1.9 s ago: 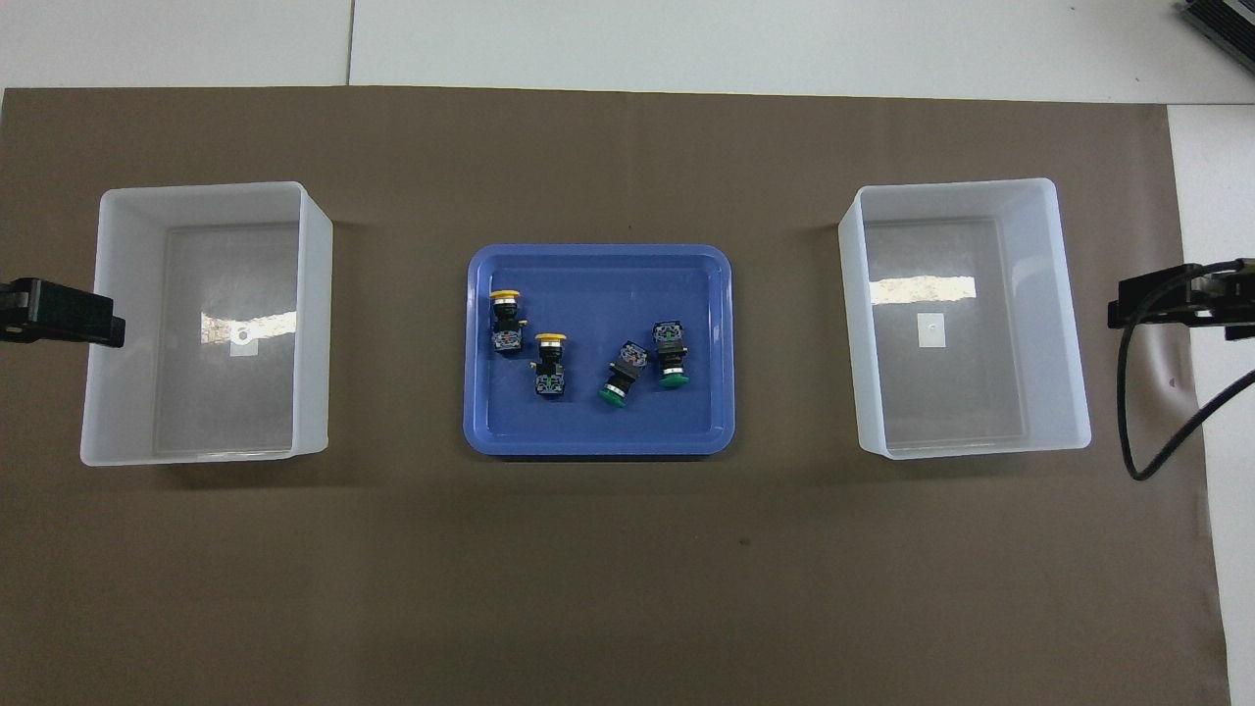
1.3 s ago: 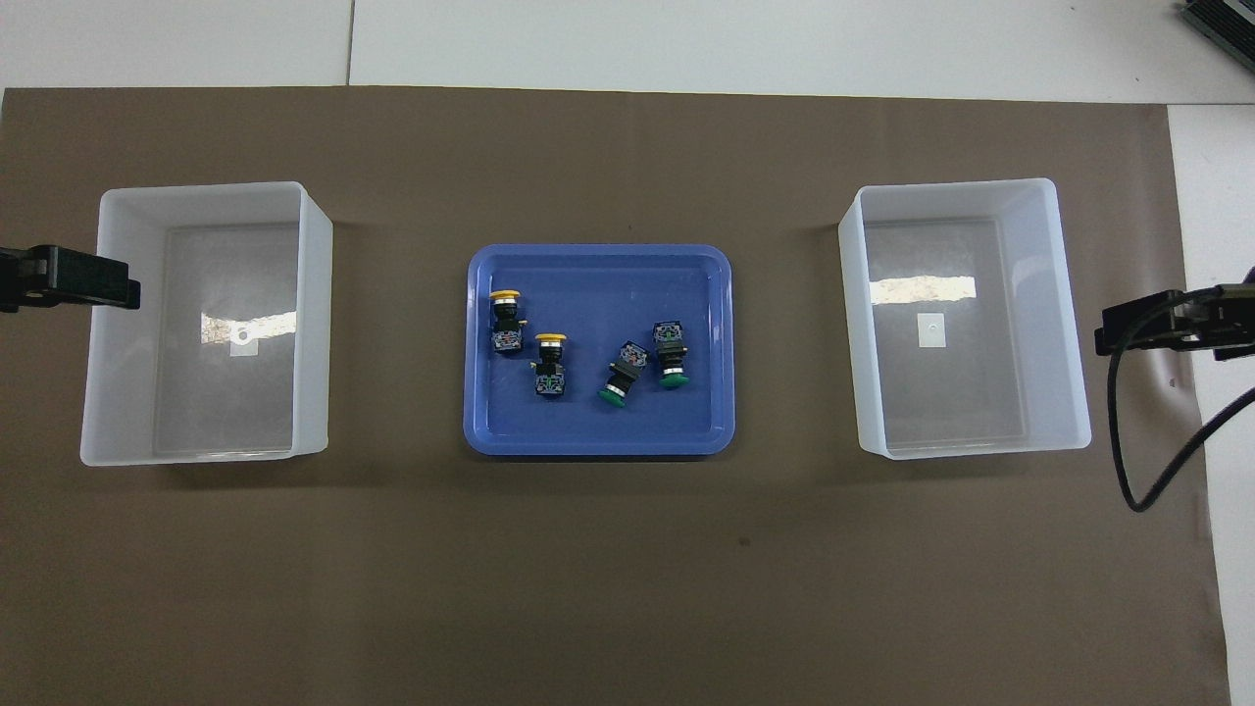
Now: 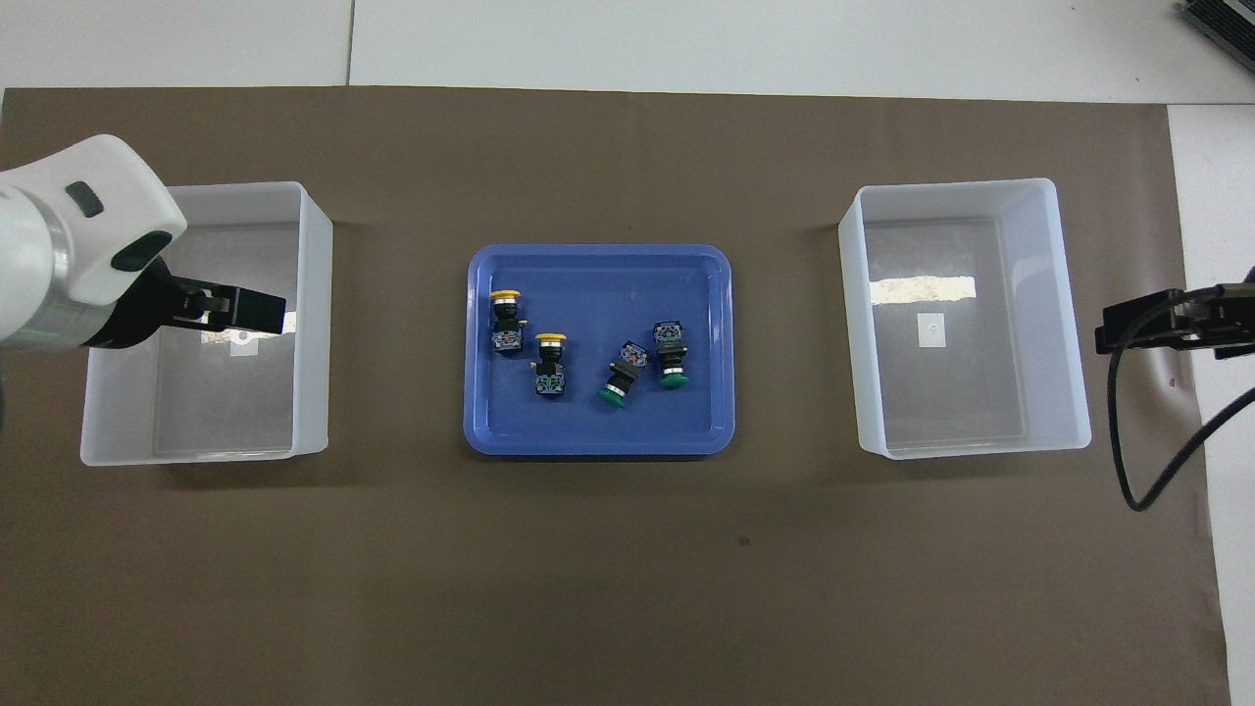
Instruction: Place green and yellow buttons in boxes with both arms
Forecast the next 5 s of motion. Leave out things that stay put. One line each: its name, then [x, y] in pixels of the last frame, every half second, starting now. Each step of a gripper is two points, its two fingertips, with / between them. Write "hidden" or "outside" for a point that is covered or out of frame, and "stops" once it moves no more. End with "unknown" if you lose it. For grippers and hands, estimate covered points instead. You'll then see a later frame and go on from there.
yellow push button: [549, 365] [549, 365] [549, 365] [549, 365] hidden hidden [486, 333] [315, 266] [208, 254] [225, 255] [251, 257]
robot's left gripper: [266, 315]/[162, 306] [422, 325]/[336, 314] [510, 344]/[433, 336] [559, 360]/[491, 356] [573, 379]/[520, 377] [554, 377]/[524, 377] [423, 321]/[389, 324] [240, 273]/[203, 274] [213, 272]/[179, 272] [253, 267]/[223, 267] [267, 270]/[222, 269]
robot's right gripper: [1217, 345]/[1105, 340] [1213, 342]/[1103, 338] [1217, 346]/[1105, 341] [1215, 347]/[1104, 343] [1219, 348]/[1108, 343] [1218, 348]/[1107, 344] [1116, 326]/[1009, 323] [857, 312]/[771, 307] [717, 327]/[644, 325] [707, 338]/[639, 337] [697, 343]/[643, 341]

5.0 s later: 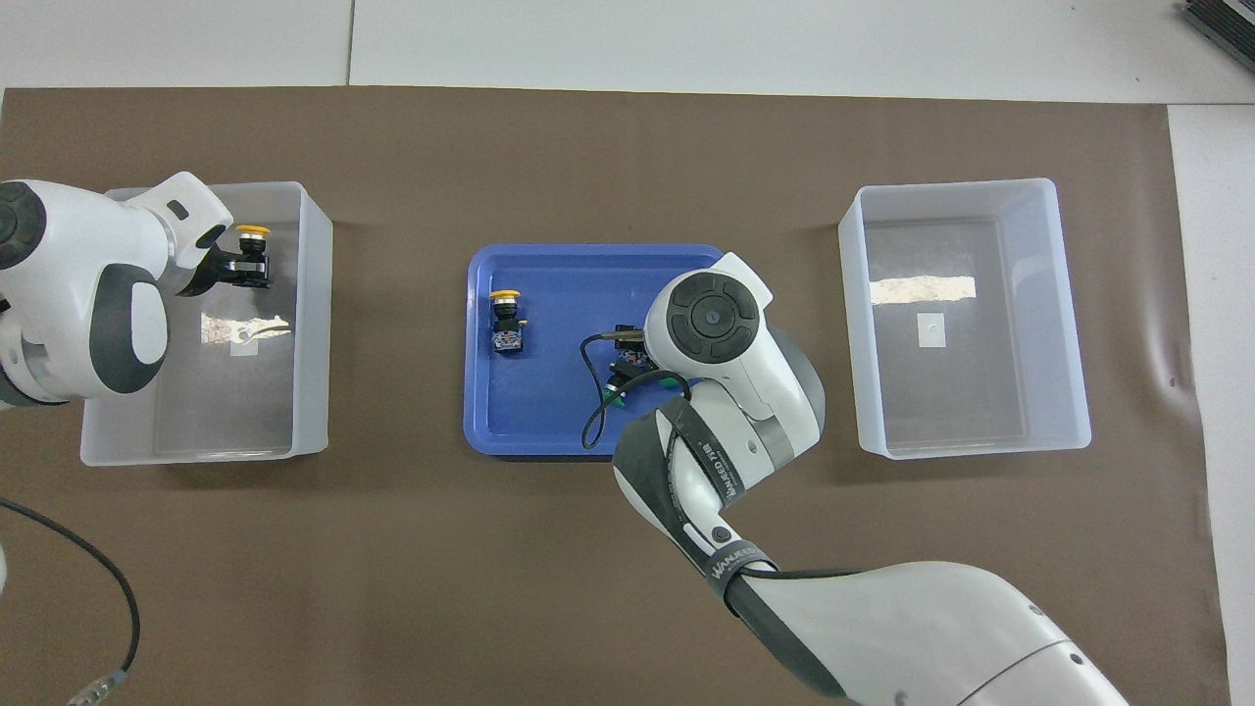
yellow push button: [506, 320] [506, 320] [506, 320] [506, 320] [506, 320] [506, 320] hidden hidden hidden hidden [242, 254]
robot's left gripper: [267, 270]/[222, 269] [243, 242]/[167, 239] [271, 244]/[187, 239] [407, 283]/[328, 280] [490, 309]/[415, 311] [540, 327]/[472, 333] [544, 333]/[491, 337] [532, 338]/[503, 340] [488, 302]/[457, 306] [359, 270]/[324, 274] [244, 258]/[207, 257]

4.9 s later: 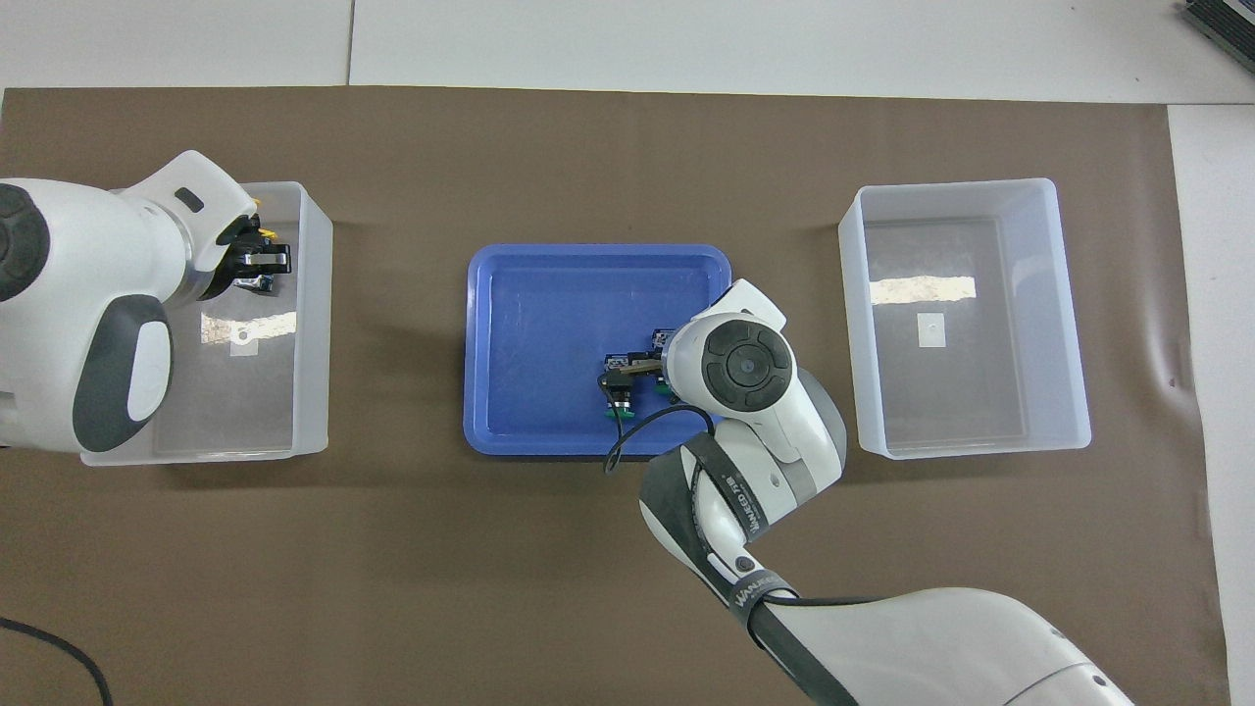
yellow push button: [247, 251] [231, 261] [215, 272] [226, 298] stops
green push button: [620, 386] [620, 386] [620, 386] [620, 386] [620, 386] [620, 386] [620, 386] hidden hidden hidden [800, 280]
green push button: [667, 361] [727, 322] [787, 284] [975, 257] [973, 284] [958, 293] [945, 300] [945, 300] [945, 300] [945, 300] hidden
robot's left gripper: [273, 260]/[237, 261] [208, 267]/[173, 265] [228, 294]/[196, 290] [242, 320]/[210, 316] [253, 323]/[181, 313] [214, 295]/[128, 285] [187, 270]/[84, 260] [155, 260]/[44, 253] [163, 255]/[51, 244] [172, 268]/[58, 255] [138, 291]/[22, 281]
robot's right gripper: [705, 357]/[650, 360] [687, 358]/[659, 359] [793, 289]/[761, 288] [985, 256]/[952, 258] [987, 285]/[958, 286] [988, 282]/[933, 284] [937, 258]/[858, 258] [690, 329]/[615, 323] [653, 374]/[587, 375] [633, 378]/[603, 379] [723, 304]/[689, 302]

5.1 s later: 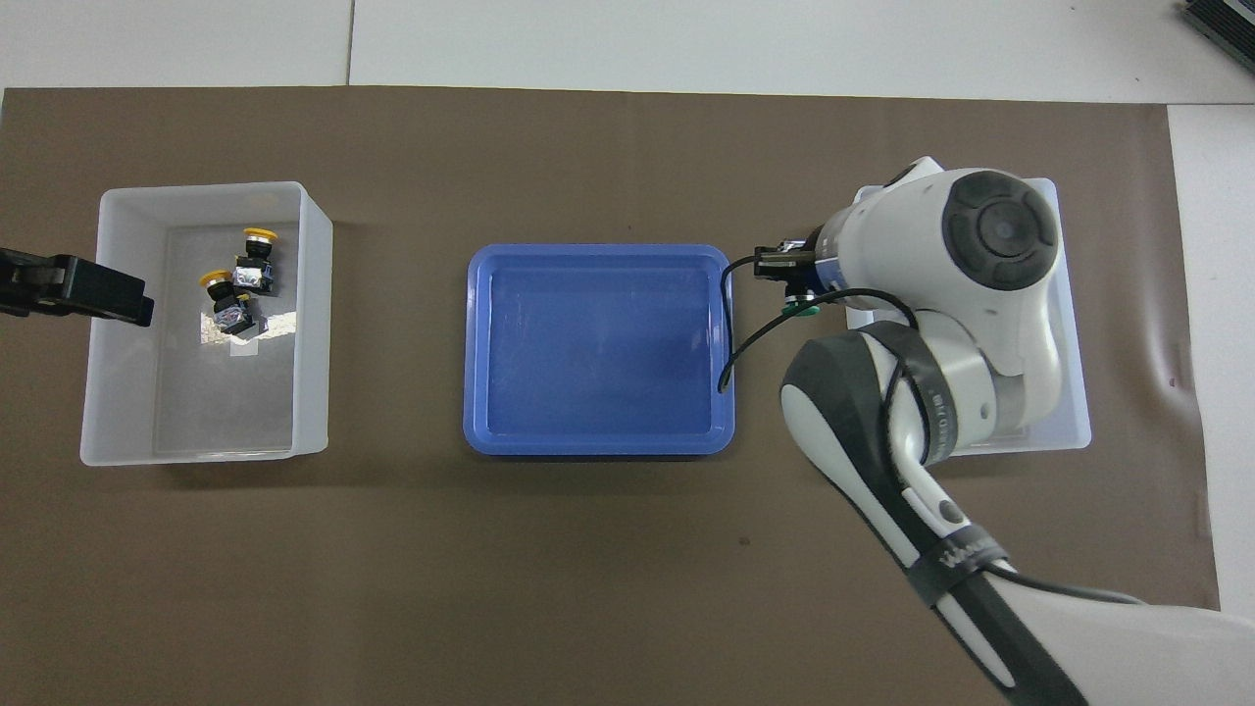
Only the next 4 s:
green push button: [800, 280] [933, 289] [927, 324] [918, 331] stops
robot's left gripper: [133, 307]/[17, 299] [143, 336]/[30, 329] stops
robot's right gripper: [800, 274]/[765, 272] [941, 282]/[907, 282] [933, 319]/[902, 319] [977, 291]/[908, 290] [1084, 263]/[996, 264] [1239, 308]/[1132, 301] outside/[1150, 325] [1238, 333]/[1127, 325] [1235, 334]/[1124, 326]

